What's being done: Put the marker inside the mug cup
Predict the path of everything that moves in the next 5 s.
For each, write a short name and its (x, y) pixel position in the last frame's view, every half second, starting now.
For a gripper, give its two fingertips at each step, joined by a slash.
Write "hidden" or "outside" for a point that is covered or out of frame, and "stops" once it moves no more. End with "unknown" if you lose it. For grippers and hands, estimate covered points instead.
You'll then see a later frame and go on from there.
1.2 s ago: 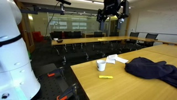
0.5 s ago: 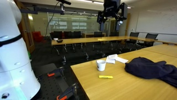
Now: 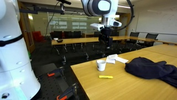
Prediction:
yellow marker: (106, 77) (106, 77) (106, 77) (106, 77) (107, 75) (109, 72) (110, 68) (111, 62) (111, 57) (110, 55) (109, 54)
gripper: (107, 51)/(101, 46) (107, 65)/(104, 60) (108, 73)/(105, 67) (109, 80)/(107, 75) (108, 77)/(107, 76) (111, 74)/(110, 73) (112, 66)/(111, 65) (114, 64)/(112, 63) (112, 56)/(110, 55) (111, 54)/(109, 54) (110, 53)/(109, 53)

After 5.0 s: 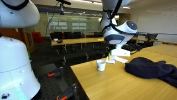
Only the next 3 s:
yellow marker: (109, 54) (103, 53) (96, 52) (92, 51) (97, 54) (101, 57) (100, 61)
gripper: (110, 53)/(109, 53) (101, 52)/(100, 52) (97, 51)/(96, 51) (93, 50)/(92, 50) (97, 53)/(97, 54) (102, 55)/(101, 56) (102, 59)/(101, 60)

